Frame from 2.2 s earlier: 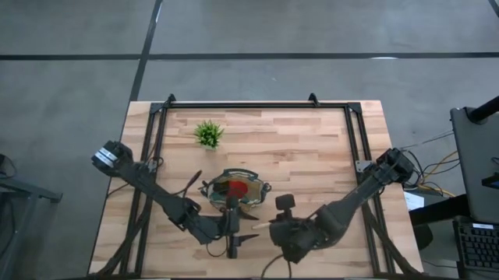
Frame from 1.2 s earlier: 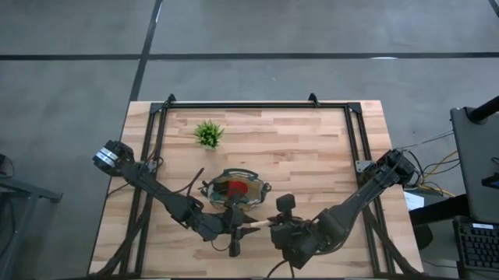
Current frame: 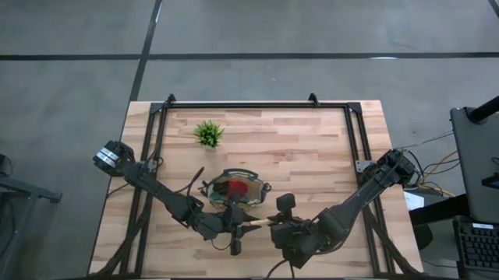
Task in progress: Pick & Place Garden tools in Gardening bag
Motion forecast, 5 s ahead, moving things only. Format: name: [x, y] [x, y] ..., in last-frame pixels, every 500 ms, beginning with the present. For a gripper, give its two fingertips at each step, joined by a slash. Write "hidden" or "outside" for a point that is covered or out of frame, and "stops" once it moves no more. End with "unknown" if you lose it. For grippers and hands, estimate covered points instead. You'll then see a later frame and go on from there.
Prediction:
wooden-handled garden trowel: [269, 222] [270, 220] [270, 218] [271, 217] [271, 218] [271, 219] [271, 218] [271, 217] [275, 217] [282, 216] [276, 216]
robot's left gripper: [261, 221]/[261, 226] [261, 218]/[261, 222] [256, 213]/[256, 217] [253, 216]/[253, 220] [254, 219]/[254, 224] [254, 219]/[255, 224] [254, 219]/[255, 224] [253, 218]/[254, 224] [254, 214]/[255, 220] [251, 212]/[252, 218] [247, 215]/[248, 221]
robot's right gripper: [269, 223]/[269, 220] [271, 225]/[270, 216] [278, 218]/[278, 208] [291, 222]/[291, 211] [292, 220]/[292, 209] [289, 220]/[289, 215] [288, 219]/[288, 219] [288, 216]/[288, 216] [287, 214]/[287, 214] [288, 212]/[288, 212] [280, 213]/[280, 213]

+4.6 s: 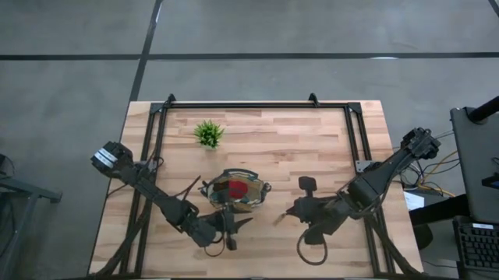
wooden-handled garden trowel: [283, 216] [274, 216] [255, 215] [252, 213] stops
robot's left gripper: [251, 212]/[252, 218] [245, 215]/[246, 221] [234, 208]/[235, 215] [230, 204]/[230, 210] [229, 204]/[230, 210] [230, 204]/[230, 210] [229, 204]/[230, 210] [226, 201]/[226, 202] [210, 186]/[210, 186] [199, 181]/[199, 181] [189, 173]/[189, 174]
robot's right gripper: [287, 212]/[287, 212] [276, 214]/[276, 214] [256, 216]/[256, 216] [252, 204]/[252, 204] [250, 208]/[250, 208] [248, 205]/[247, 202] [260, 204]/[260, 194] [288, 203]/[288, 203] [306, 193]/[306, 193] [316, 187]/[316, 187] [324, 187]/[324, 187]

